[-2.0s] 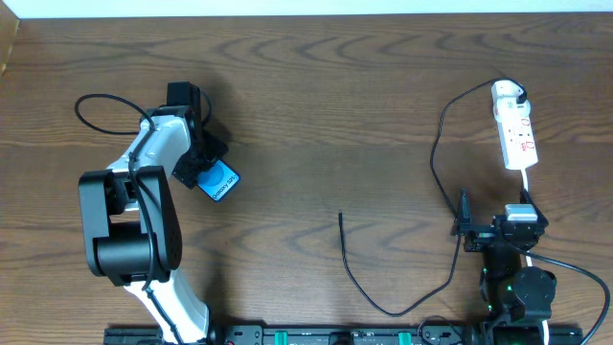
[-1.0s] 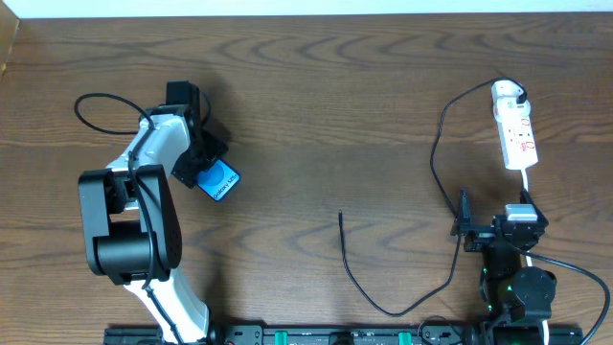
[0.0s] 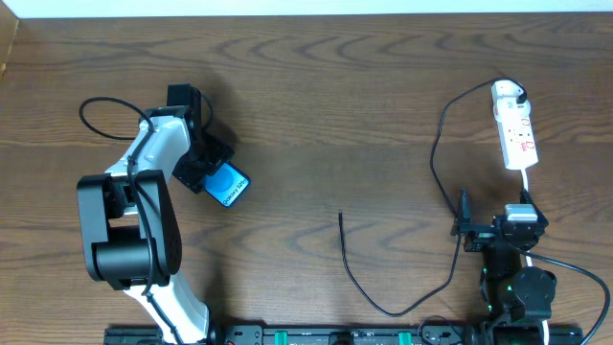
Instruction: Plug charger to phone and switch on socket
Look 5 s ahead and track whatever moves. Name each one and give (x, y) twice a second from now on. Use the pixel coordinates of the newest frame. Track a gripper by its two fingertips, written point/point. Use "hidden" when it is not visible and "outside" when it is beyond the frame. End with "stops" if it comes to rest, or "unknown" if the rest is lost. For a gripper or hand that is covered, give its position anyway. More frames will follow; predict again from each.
blue Galaxy smartphone: (211, 169) (208, 165) (210, 159) (236, 138) (261, 116) (278, 103) stops
robot's left gripper: (204, 185)/(224, 163) (198, 180)/(218, 158) (195, 177)/(216, 154) (224, 149)/(243, 125) (268, 114)/(273, 87) (278, 113)/(275, 77) (281, 116)/(277, 78) stops

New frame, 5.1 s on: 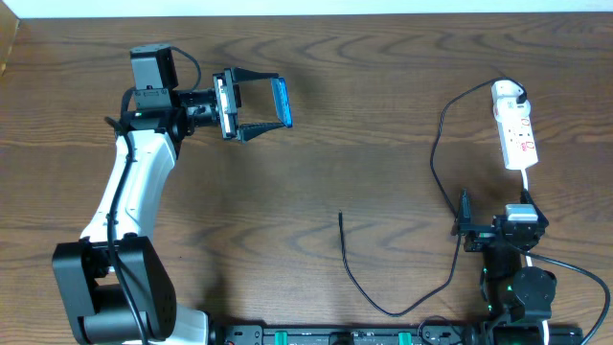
blue Galaxy smartphone: (282, 102) (282, 102) (282, 96) (277, 87) (274, 84) (275, 83) (289, 86) (305, 97) (330, 107) (354, 116) (375, 124)
robot's left gripper: (282, 118)/(277, 78) (282, 118)/(277, 78) (281, 110)/(276, 70) (277, 101)/(270, 63) (273, 98)/(267, 61) (271, 96)/(265, 60) (291, 99)/(288, 63) (303, 110)/(304, 75) (320, 116)/(324, 82) (344, 128)/(352, 95) (366, 137)/(376, 104)
robot's right gripper: (463, 191)/(519, 191) (470, 190)/(527, 192) (473, 185)/(530, 189) (462, 184)/(517, 182) (448, 137)/(500, 133) (408, 98)/(442, 93) (369, 120)/(399, 108) (366, 128)/(396, 114) (365, 131)/(395, 116) (366, 137)/(397, 123) (364, 139)/(393, 125)

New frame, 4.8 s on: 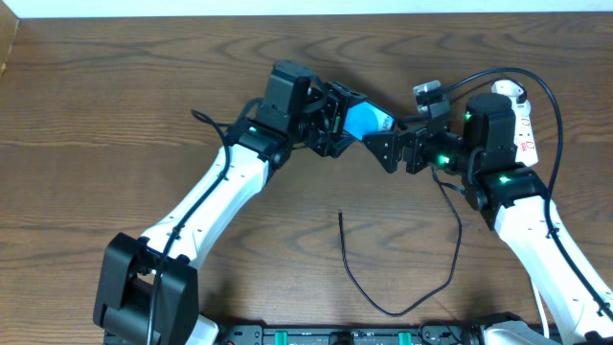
blue Galaxy smartphone: (369, 121) (384, 128) (392, 131) (393, 131) (398, 117) (400, 103) (397, 89) (372, 92) (364, 100) (363, 103) (358, 106)
robot's left gripper: (357, 132)/(367, 100) (370, 139)/(380, 106) (377, 138)/(386, 105) (376, 138)/(386, 105) (373, 133)/(383, 93) (357, 111)/(365, 69) (340, 101)/(345, 59) (343, 102)/(348, 60) (347, 103)/(352, 63) (350, 100)/(354, 69) (348, 95)/(352, 73)
robot's right gripper: (364, 139)/(395, 124) (368, 136)/(394, 124) (371, 134)/(392, 125) (380, 130)/(381, 130) (378, 134)/(378, 134) (415, 90)/(415, 90) (412, 84)/(412, 84) (373, 97)/(373, 97) (365, 101)/(365, 101) (362, 103)/(362, 103) (353, 108)/(353, 108)

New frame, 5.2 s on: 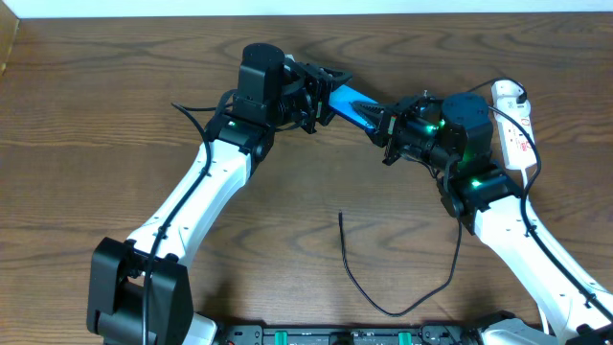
blue Galaxy smartphone: (356, 107) (351, 105) (348, 100) (304, 98) (261, 96) (226, 95) stops
robot's left gripper: (346, 94)/(350, 75) (347, 89)/(348, 84) (340, 84)/(340, 82) (253, 65)/(253, 63) (229, 70)/(229, 69) stops
robot's right gripper: (353, 108)/(353, 108) (351, 107)/(351, 107) (353, 81)/(346, 127) (362, 84)/(367, 118) (377, 86)/(392, 116) (339, 154)/(383, 169) (314, 220)/(360, 222) (314, 225)/(358, 225) (324, 224)/(350, 224) (333, 223)/(338, 223) (335, 229)/(341, 228)

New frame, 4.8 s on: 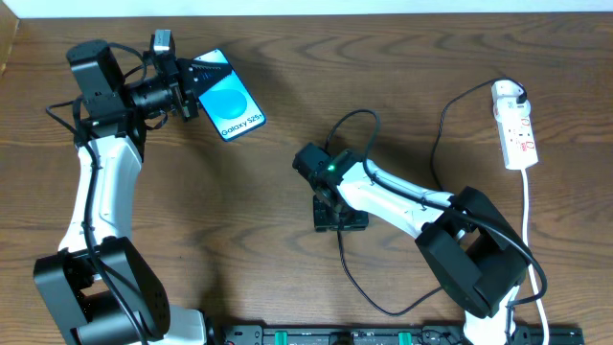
blue Galaxy smartphone: (226, 95) (226, 95) (223, 86) stops
black charger cable: (450, 206) (449, 205) (424, 198) (412, 195) (414, 198) (423, 199) (431, 198) stops
robot's left gripper: (229, 71)/(229, 69) (229, 70)/(229, 69) (226, 66)/(226, 65) (224, 53)/(224, 52) (225, 53)/(225, 53) (225, 54)/(225, 53) (225, 54)/(225, 53) (225, 55)/(225, 54) stops
robot's right gripper: (325, 227)/(350, 226) (337, 229)/(337, 229) (276, 165)/(277, 165) (271, 160)/(271, 160) (270, 160)/(270, 160) (332, 169)/(332, 169) (349, 160)/(388, 165) (328, 178)/(369, 187) (331, 182)/(373, 191) (342, 179)/(354, 182) (342, 181)/(342, 181)

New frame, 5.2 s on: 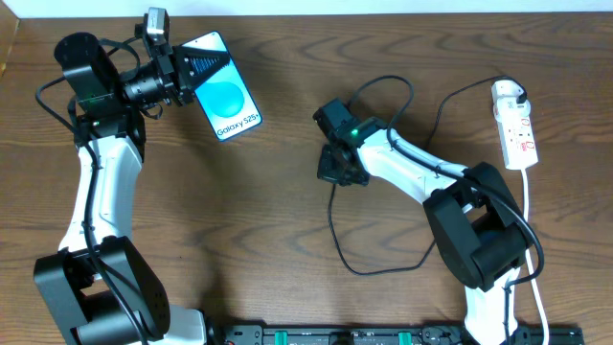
blue Galaxy smartphone: (221, 86) (221, 85) (218, 76) (215, 66) (219, 67) (228, 70) stops
black charger cable: (431, 196) (427, 194) (420, 190) (409, 183) (407, 181) stops
robot's left gripper: (227, 58)/(227, 58) (227, 59)/(227, 58) (222, 46)/(222, 46) (215, 36)/(215, 36) (226, 39)/(226, 39) (232, 41)/(232, 40) stops
robot's right gripper: (335, 177)/(335, 177) (290, 167)/(290, 167) (280, 162)/(280, 162) (270, 145)/(270, 145) (268, 141)/(268, 141) (267, 139)/(267, 139) stops

